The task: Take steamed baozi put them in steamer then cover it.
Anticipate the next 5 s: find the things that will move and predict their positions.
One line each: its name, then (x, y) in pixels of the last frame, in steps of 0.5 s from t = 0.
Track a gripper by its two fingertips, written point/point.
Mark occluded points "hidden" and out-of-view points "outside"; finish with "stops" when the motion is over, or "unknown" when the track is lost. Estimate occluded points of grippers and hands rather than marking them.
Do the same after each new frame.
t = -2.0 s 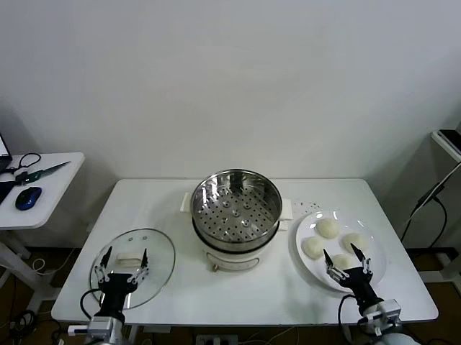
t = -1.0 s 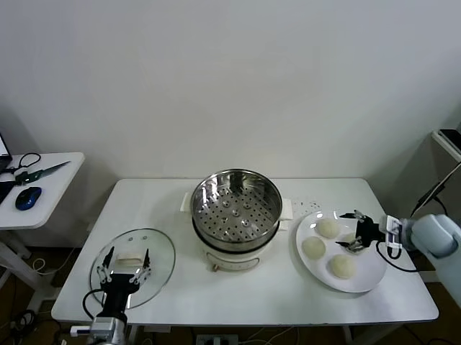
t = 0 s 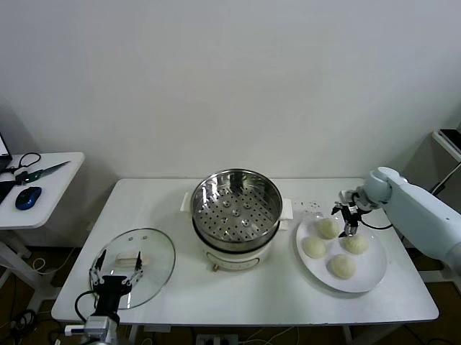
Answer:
white baozi: (328, 228) (328, 228) (328, 227) (322, 201) (286, 164) (252, 174) (238, 193) stops
robot's left gripper: (106, 249)/(139, 251) (105, 251)/(138, 252) (104, 252)/(137, 254) (102, 254)/(136, 255) (103, 255)/(136, 257) (99, 258)/(133, 259) (99, 262)/(133, 263) (100, 262)/(134, 264) (103, 261)/(136, 262) (107, 259)/(141, 261) (105, 263)/(138, 265)
robot's right gripper: (332, 218)/(339, 240) (329, 220)/(335, 242) (328, 220)/(334, 238) (312, 182)/(324, 200) (264, 159)/(284, 170) (231, 178)/(253, 180) (229, 194)/(250, 194) (228, 193)/(253, 194) (245, 174)/(272, 181) (303, 180)/(317, 204) (323, 220)/(330, 245)

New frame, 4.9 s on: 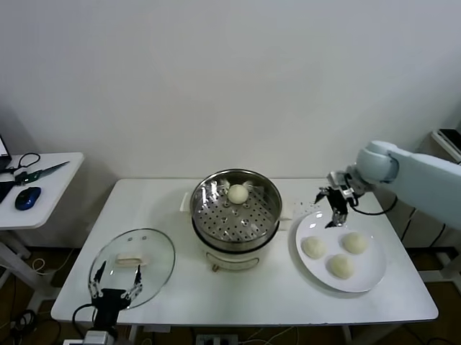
white baozi: (313, 247) (313, 247) (313, 247) (314, 243) (311, 223) (273, 207) (235, 191) (216, 207) (214, 214) stops
robot's right gripper: (321, 213)/(329, 238) (321, 235)/(326, 259) (314, 238)/(319, 261) (315, 237)/(319, 258) (318, 197)/(321, 218) (277, 164)/(279, 185) (227, 181)/(230, 201) (214, 204)/(218, 224) (216, 205)/(220, 227) (234, 190)/(240, 214) (290, 189)/(296, 215)

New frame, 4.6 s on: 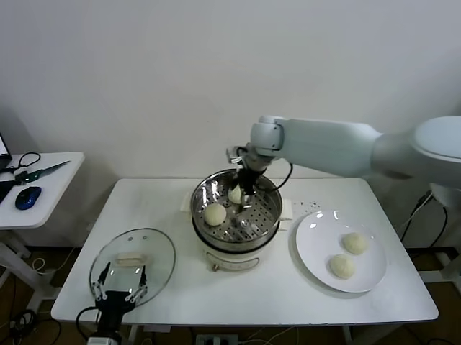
white baozi: (342, 266) (342, 266) (342, 266) (342, 266) (341, 261) (339, 256) (325, 227) (281, 204) (255, 206) (241, 224) (235, 231)
robot's left gripper: (110, 262)/(144, 265) (113, 261)/(146, 265) (113, 264)/(146, 268) (114, 267)/(147, 271) (114, 268)/(147, 271) (114, 267)/(147, 271) (116, 265)/(149, 268) (115, 265)/(148, 269) (110, 271)/(144, 275) (107, 275)/(141, 278) (108, 274)/(141, 277)
robot's right gripper: (243, 186)/(249, 210) (301, 197)/(308, 223) (337, 240)/(346, 266) (343, 255)/(352, 281) (339, 254)/(348, 280) (338, 252)/(347, 274) (318, 203)/(336, 220) (265, 187)/(289, 194) (231, 219)/(256, 219) (224, 233)/(249, 233) (223, 227)/(251, 227)

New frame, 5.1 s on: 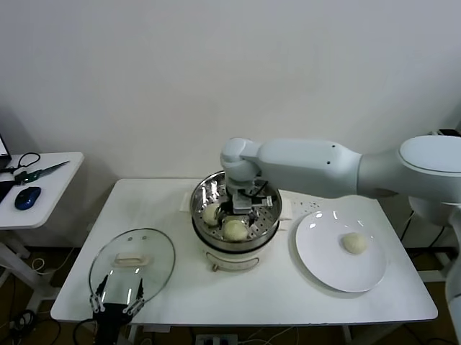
white baozi: (354, 243) (354, 243) (354, 243) (354, 243) (354, 243) (354, 243) (350, 230) (323, 192) (277, 178) (256, 195) (256, 207)
robot's left gripper: (108, 274)/(142, 277) (112, 271)/(145, 275) (110, 271)/(144, 275) (111, 272)/(145, 276) (114, 272)/(147, 276) (113, 273)/(146, 277) (114, 272)/(147, 276) (121, 271)/(154, 276) (123, 271)/(157, 276) (119, 269)/(152, 273) (118, 268)/(152, 272)
robot's right gripper: (225, 222)/(253, 224) (265, 179)/(286, 197) (323, 192)/(333, 216) (352, 224)/(361, 248) (355, 231)/(363, 255) (353, 235)/(361, 257) (351, 226)/(357, 246) (318, 178)/(323, 198) (272, 171)/(275, 192) (257, 189)/(261, 210) (257, 200)/(262, 220)

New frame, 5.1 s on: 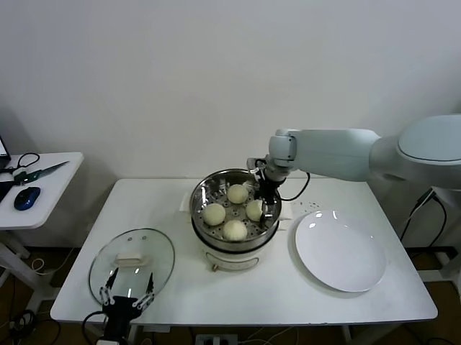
glass lid with white handle: (132, 269) (132, 269) (132, 269) (132, 269) (132, 269) (132, 269) (132, 269) (132, 269) (131, 269) (130, 270) (125, 261)
robot's left gripper: (119, 267)/(152, 272) (119, 263)/(152, 268) (115, 259)/(149, 264) (114, 251)/(148, 257) (109, 239)/(141, 251) (127, 245)/(137, 265) (128, 245)/(133, 264) (125, 238)/(129, 255) (128, 236)/(132, 249) (130, 244)/(131, 246) (125, 236)/(126, 238)
robot's right gripper: (257, 200)/(262, 222) (258, 193)/(263, 215) (258, 169)/(258, 194) (270, 157)/(259, 181) (302, 161)/(283, 178) (338, 192)/(314, 201) (350, 214)/(325, 223) (352, 224)/(328, 232) (351, 231)/(326, 240) stops

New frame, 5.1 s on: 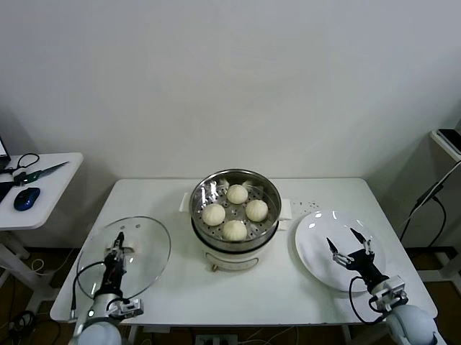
glass lid with white handle: (124, 259) (127, 233) (149, 211) (197, 199) (228, 200) (235, 203) stops
robot's left gripper: (123, 232)/(124, 234) (108, 203)/(109, 205) (146, 180)/(147, 182) (195, 169)/(195, 171) (229, 169)/(229, 171) (235, 174)/(235, 176) (236, 177)/(236, 179) (235, 178)/(235, 180) (236, 177)/(236, 179) (235, 178)/(235, 180) (234, 175)/(235, 186)

